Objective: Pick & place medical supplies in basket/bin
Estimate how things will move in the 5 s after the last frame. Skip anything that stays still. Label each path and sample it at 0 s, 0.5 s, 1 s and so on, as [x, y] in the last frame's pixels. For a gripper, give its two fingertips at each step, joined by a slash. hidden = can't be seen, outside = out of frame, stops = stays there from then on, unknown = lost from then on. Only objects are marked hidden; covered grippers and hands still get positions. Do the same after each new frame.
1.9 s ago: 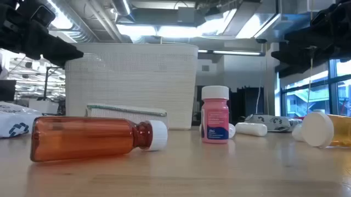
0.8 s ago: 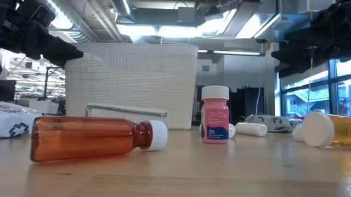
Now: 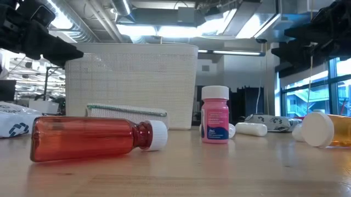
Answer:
robot's left gripper: [83, 55]/[76, 50] [83, 55]/[76, 51] [83, 55]/[77, 51] [73, 52]/[63, 42] [66, 49]/[54, 38] [74, 52]/[64, 43] stops
robot's right gripper: [282, 32]/[270, 50] [282, 27]/[270, 52] [272, 33]/[270, 58] [272, 31]/[272, 54] [239, 21]/[247, 32] [211, 68]/[221, 76] [212, 84]/[218, 89] [209, 104]/[217, 107] [211, 104]/[216, 105] [219, 72]/[223, 75] [194, 13]/[200, 18]

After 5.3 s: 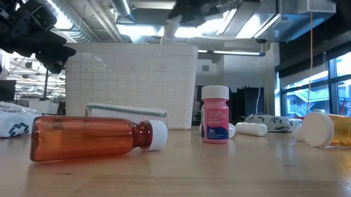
robot's right gripper: [164, 19]/[170, 23] [143, 75]/[149, 76] [148, 97]/[155, 98] [149, 103]/[157, 104] [147, 102]/[158, 105] [148, 85]/[159, 89] [171, 10]/[175, 21] outside [237, 33]/[228, 47] [217, 80]/[207, 89] [215, 94]/[208, 99]

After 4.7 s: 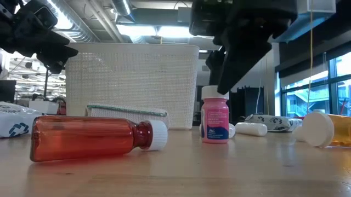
robot's left gripper: [77, 53]/[69, 44] [78, 53]/[71, 45] [78, 54]/[71, 44] [77, 54]/[70, 44] [78, 54]/[71, 44] [81, 55]/[75, 46] stops
robot's right gripper: [218, 93]/[209, 100] [213, 94]/[209, 98] [204, 20]/[201, 34] outside [156, 38]/[159, 41] [157, 86]/[160, 87] [159, 100]/[163, 101] [157, 97]/[163, 98] [159, 98]/[166, 99] stops

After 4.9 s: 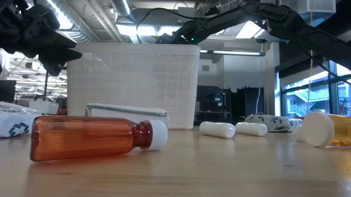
yellow-orange pill bottle with white cap: [329, 130] [329, 130] [329, 130] [329, 130] [329, 130] [329, 130] [329, 130] [334, 130] [333, 130] [283, 101] [186, 40]
robot's left gripper: [81, 56]/[76, 47] [81, 56]/[76, 47] [81, 56]/[76, 47] [81, 55]/[75, 46] [81, 56]/[75, 47] [80, 56]/[72, 46] [81, 58]/[73, 48] [81, 64]/[73, 54] [86, 50]/[78, 39] [86, 56]/[79, 46] [86, 47]/[76, 35]
robot's right gripper: [159, 99]/[166, 99] [158, 98]/[167, 100] [150, 70]/[161, 74] outside/[170, 10] outside [335, 44]/[308, 57] outside/[322, 114] outside/[330, 138] [350, 151]/[322, 146] [304, 123]/[287, 125] [147, 30]/[153, 44]

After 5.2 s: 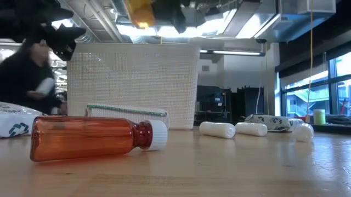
yellow-orange pill bottle with white cap: [139, 9] hidden hidden hidden hidden hidden hidden hidden hidden hidden [117, 5]
robot's left gripper: [86, 31]/[74, 16] [97, 23]/[83, 3] [120, 20]/[114, 0] outside outside outside outside outside outside outside [131, 10]/outside
robot's right gripper: outside/[129, 8] outside outside outside outside outside outside outside outside outside outside

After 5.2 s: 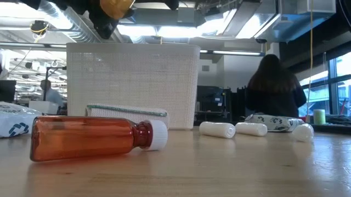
yellow-orange pill bottle with white cap: [117, 5] [120, 2] [122, 1] [125, 1] [132, 1] [141, 3] [151, 5] hidden hidden hidden hidden
robot's left gripper: [133, 12]/outside [137, 6]/outside outside outside [124, 11]/outside outside outside outside outside stops
robot's right gripper: outside outside outside outside outside outside [153, 23]/[159, 29] [146, 67]/[152, 71] [144, 93]/[151, 95] [145, 108]/[151, 109] [146, 107]/[153, 108]

